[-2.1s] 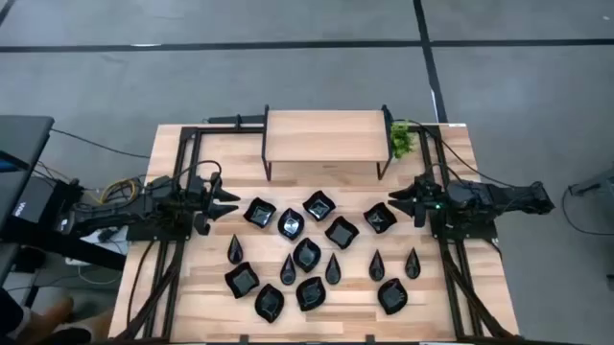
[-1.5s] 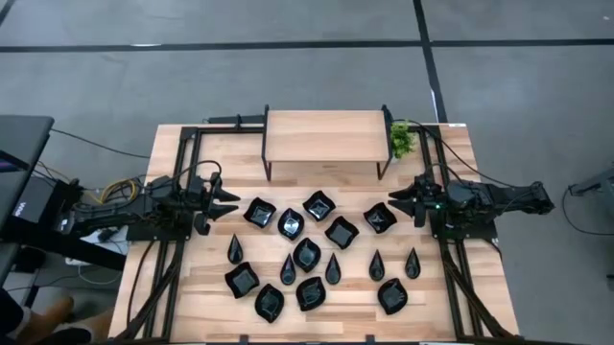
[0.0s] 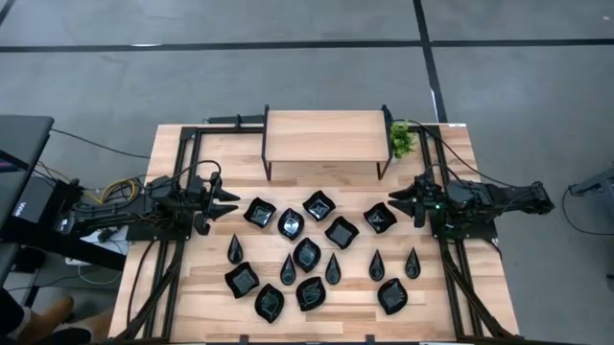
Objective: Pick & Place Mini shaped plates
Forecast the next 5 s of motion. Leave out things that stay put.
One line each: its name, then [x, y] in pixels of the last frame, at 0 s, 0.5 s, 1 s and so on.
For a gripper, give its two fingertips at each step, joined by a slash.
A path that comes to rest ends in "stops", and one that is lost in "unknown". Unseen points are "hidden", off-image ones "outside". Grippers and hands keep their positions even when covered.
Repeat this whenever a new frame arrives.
robot's right gripper: [389, 202]/[389, 195] [390, 197]/[389, 191] [408, 200]/[404, 195] [431, 239]/[435, 235] [425, 256]/[431, 254] [421, 269]/[427, 268] [419, 262]/[425, 261] [416, 262]/[422, 261] [412, 264]/[420, 262] stops

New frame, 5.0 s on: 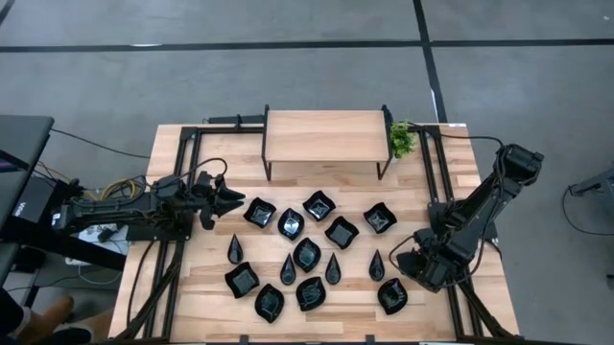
black teardrop plate: [413, 265] [413, 265] [413, 265] [413, 265] [413, 265] [413, 265] [412, 264] [389, 226] [378, 191] [371, 157] [366, 129]
robot's right gripper: [414, 267]/[420, 266] [415, 267]/[418, 267] [417, 266]/[417, 266] [413, 266]/[420, 265] [415, 266]/[417, 265] [416, 266]/[416, 266] [417, 263]/[417, 263] [389, 228]/[389, 228] [379, 158]/[379, 158] [373, 128]/[373, 128] [367, 124]/[367, 124]

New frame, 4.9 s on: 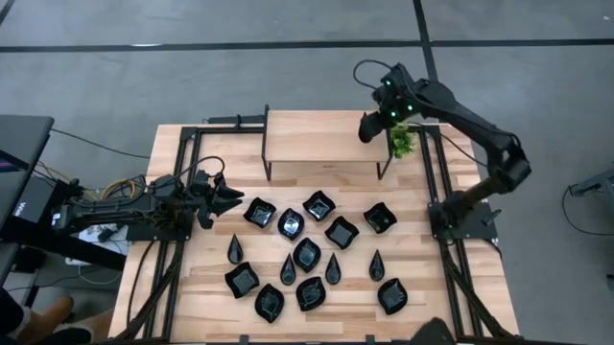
robot's right gripper: [368, 124]/[368, 124] [368, 130]/[368, 130] [367, 130]/[368, 130] [369, 128]/[372, 127] [378, 144]/[380, 143] [403, 218]/[407, 216] [391, 251]/[395, 249] [380, 261]/[385, 259] stops

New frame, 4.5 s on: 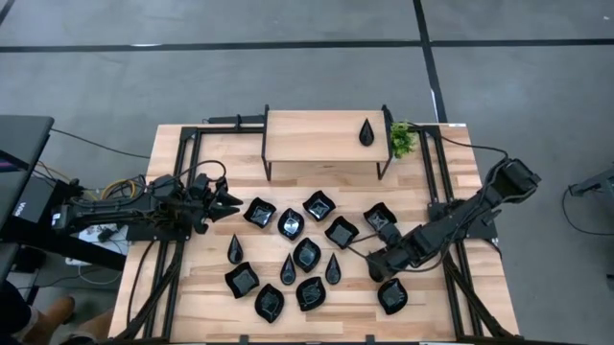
black teardrop plate: [377, 266] [376, 267] [375, 267] [375, 267] [375, 267] [375, 267] [374, 267] [371, 266] [370, 232] [370, 179] [369, 126]
robot's right gripper: [379, 261]/[385, 258] [380, 261]/[384, 258] [376, 268]/[381, 264] [375, 268]/[379, 264] [376, 267]/[380, 264] [375, 268]/[378, 266] [375, 268]/[376, 267] [374, 268]/[374, 268] [367, 249]/[367, 249] [365, 178]/[365, 178] [373, 121]/[373, 121]

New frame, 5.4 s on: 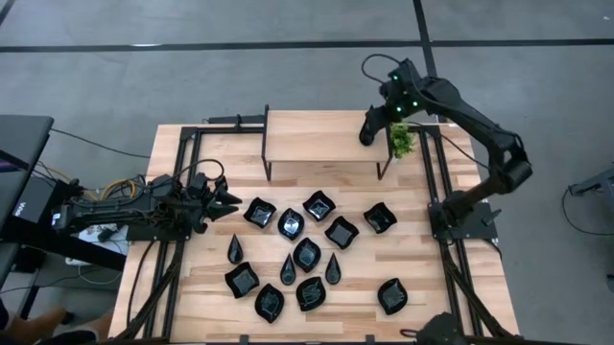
black teardrop plate: [370, 121] [367, 127] [366, 132] stops
robot's left gripper: [242, 202]/[239, 209] [243, 199]/[240, 206] [242, 199]/[239, 205] [242, 199]/[239, 205] [242, 199]/[239, 205] [242, 199]/[239, 205] [242, 198]/[239, 205] [244, 215]/[239, 219] [242, 254]/[243, 254] [238, 234]/[240, 236] [225, 221]/[229, 225]
robot's right gripper: [373, 119]/[373, 119] [371, 125]/[371, 125] [369, 127]/[369, 127] [370, 128]/[370, 128] [370, 128]/[371, 128] [377, 125]/[378, 125] [389, 153]/[390, 152] [389, 171]/[389, 171] stops

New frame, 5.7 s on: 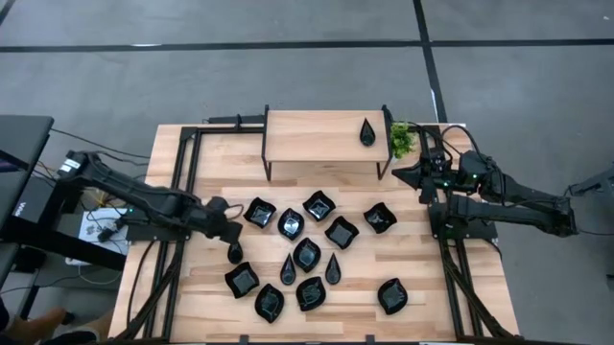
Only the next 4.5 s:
black teardrop plate: [235, 251] [235, 251] [235, 251] [235, 251] [235, 251] [235, 251] [235, 251] [238, 247] [248, 232] [274, 193]
robot's left gripper: [230, 235]/[235, 238] [228, 240]/[234, 243] [228, 240]/[235, 243] [229, 241]/[235, 244] [230, 241]/[236, 244] [231, 243]/[237, 246] [232, 244]/[236, 245] [235, 245]/[235, 245] [244, 226]/[244, 226] [279, 169]/[279, 169]
robot's right gripper: [391, 171]/[391, 171] [391, 171]/[391, 171] [391, 171]/[391, 171] [391, 171]/[391, 171] [391, 171]/[391, 171] [391, 171]/[391, 171] [391, 171]/[391, 171] [391, 171]/[391, 171] [390, 171]/[390, 171] [375, 175]/[374, 175]

